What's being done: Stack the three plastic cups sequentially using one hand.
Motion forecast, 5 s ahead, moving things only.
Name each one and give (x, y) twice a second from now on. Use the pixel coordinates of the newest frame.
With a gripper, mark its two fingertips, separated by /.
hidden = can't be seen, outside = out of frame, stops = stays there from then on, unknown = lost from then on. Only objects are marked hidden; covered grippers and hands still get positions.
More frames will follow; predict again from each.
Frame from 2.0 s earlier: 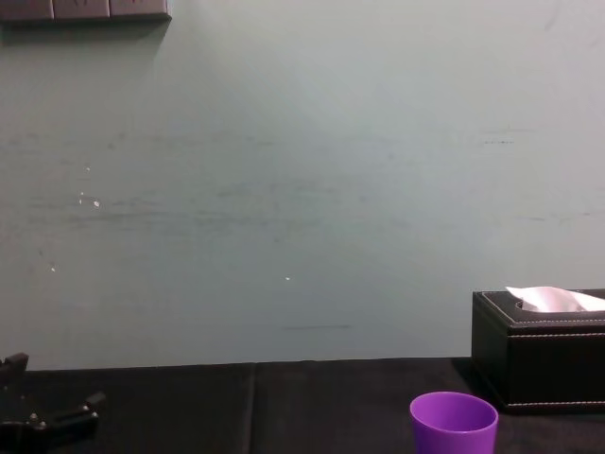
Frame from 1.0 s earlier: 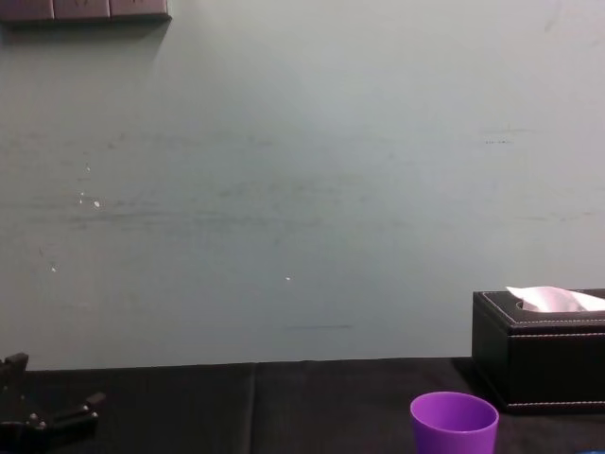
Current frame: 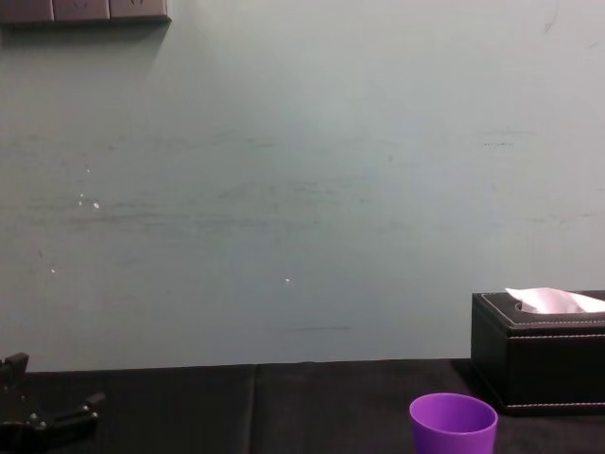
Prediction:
blue plastic cup: hidden (584, 358) (519, 343) (477, 347) (464, 360) (459, 367) (455, 416) (454, 436) stops
right gripper: outside (561, 342)/(601, 319) (491, 328)/(530, 306) (449, 334)/(489, 311) (436, 347)/(474, 323) (432, 353)/(470, 330) (429, 353)/(473, 326) (455, 369)/(505, 339) (500, 395)/(555, 362) (545, 421)/(603, 386) outside

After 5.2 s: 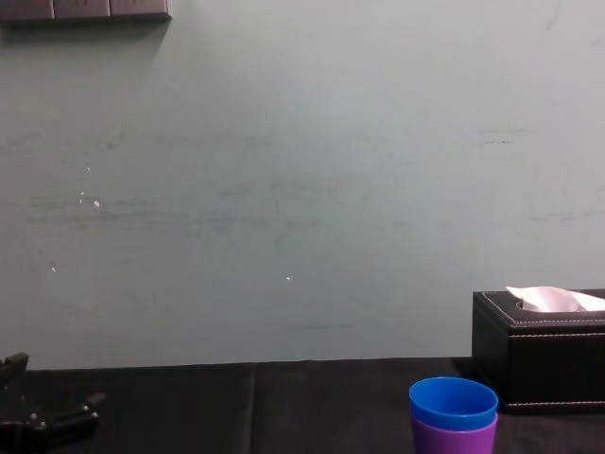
lime green plastic cup: hidden hidden hidden hidden hidden hidden hidden (532, 411) (531, 341) (490, 325) (475, 338)
right gripper: outside outside outside outside outside outside outside (502, 408)/(547, 377) (498, 329)/(539, 307) (457, 313)/(497, 293) (443, 325)/(482, 305)

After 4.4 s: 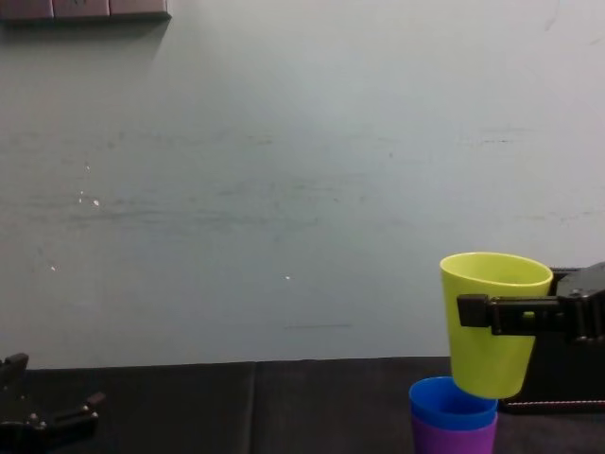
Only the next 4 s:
lime green plastic cup: (493, 323) (478, 336) (462, 349) (455, 362) (454, 366) (454, 396) (454, 427) stops
right gripper: (460, 310)/(500, 290) (446, 323)/(485, 302) (431, 335)/(470, 314) (424, 348)/(463, 327) (423, 354)/(463, 331) (422, 355)/(466, 328) (459, 333)/(508, 306) (516, 298)/(567, 275) outside

